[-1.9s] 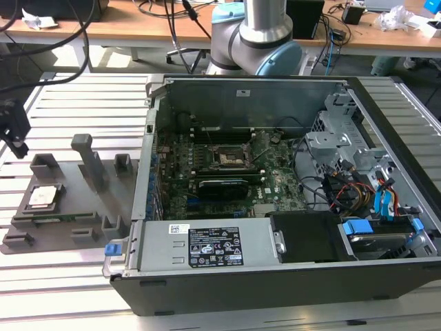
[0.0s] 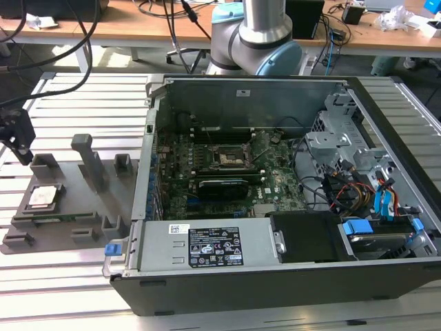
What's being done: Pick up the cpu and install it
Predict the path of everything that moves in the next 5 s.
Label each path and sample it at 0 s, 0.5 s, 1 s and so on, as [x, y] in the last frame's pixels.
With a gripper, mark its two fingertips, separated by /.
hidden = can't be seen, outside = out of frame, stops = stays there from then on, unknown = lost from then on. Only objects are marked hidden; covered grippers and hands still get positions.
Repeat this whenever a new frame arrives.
gripper: [29, 165]/outside [31, 167]/outside [32, 169]/outside [36, 174]/[4, 174] [39, 178]/[8, 179] [40, 180]/[9, 180] [41, 181]/[10, 181] [42, 183]/[11, 183] [43, 184]/[12, 184] stops

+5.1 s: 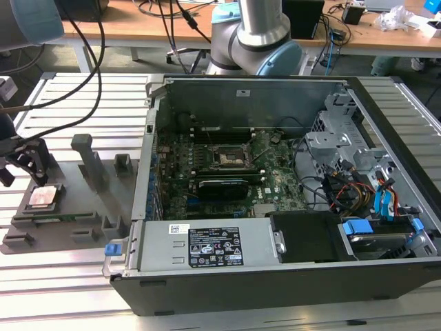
gripper: [45, 186]/[14, 186] [45, 187]/[15, 187] [46, 188]/[16, 188] [47, 189]/[17, 189] [47, 189]/[18, 190] [48, 191]/[19, 191] [49, 192]/[19, 192] [50, 193]/[21, 193] [51, 195]/[22, 195] [55, 195]/[25, 196] [56, 195]/[27, 197]

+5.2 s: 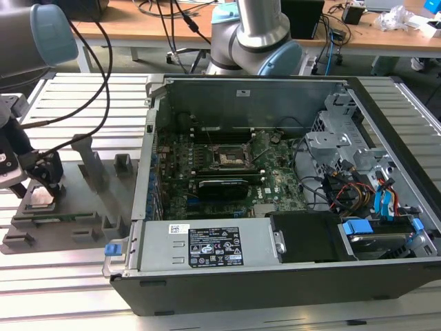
gripper: [57, 196]/[27, 197] [57, 198]/[27, 201] [59, 199]/[29, 201] [61, 199]/[32, 202] [61, 199]/[32, 202] [59, 200]/[35, 202] [59, 200]/[35, 202] [59, 200]/[35, 202] [59, 200]/[35, 202] [57, 198]/[34, 200] [55, 194]/[30, 196]

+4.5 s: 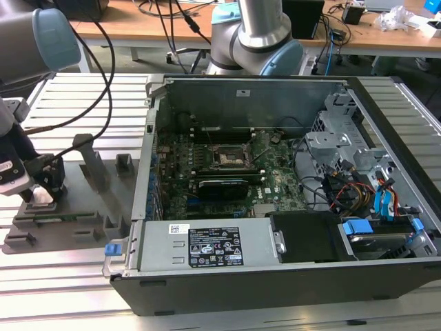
square silver CPU: [43, 195] [40, 192] [36, 188] [34, 185] [32, 183] [30, 181] [29, 179] [27, 177] [25, 176] [24, 174] [23, 172]
gripper: [57, 198]/[34, 200] [55, 194]/[30, 196] [53, 192]/[28, 194] [51, 189]/[26, 191] [49, 187]/[24, 189] [48, 184]/[22, 187] [47, 183]/[21, 185] [46, 182]/[20, 184] [45, 181]/[19, 183] [43, 179]/[17, 181] [43, 177]/[16, 180]

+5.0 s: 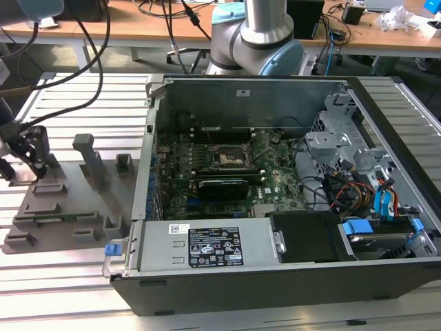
square silver CPU: [23, 172] [22, 171] [20, 170] [19, 168] [17, 166] [15, 164] [14, 162] [13, 160] [11, 158] [10, 156] [9, 154]
gripper: [43, 177]/[16, 180] [42, 176]/[15, 178] [41, 174]/[14, 177] [39, 173]/[12, 175] [38, 171]/[11, 173] [36, 169]/[9, 171] [35, 166]/[7, 169] [34, 165]/[6, 167] [32, 163]/[4, 165] [31, 161]/[3, 163] [29, 159]/[0, 161]

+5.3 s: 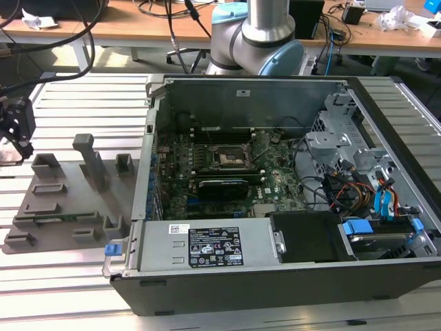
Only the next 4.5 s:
square silver CPU: [8, 153] [7, 152] [6, 150] [4, 148] [2, 145] [1, 144] [1, 142] [0, 139] [0, 137] [0, 134]
gripper: [29, 158]/outside [28, 156]/outside [26, 155]/outside [25, 152]/outside [23, 150]/outside [22, 149]/outside [20, 146]/outside [19, 144]/outside [16, 140]/outside [12, 135]/outside

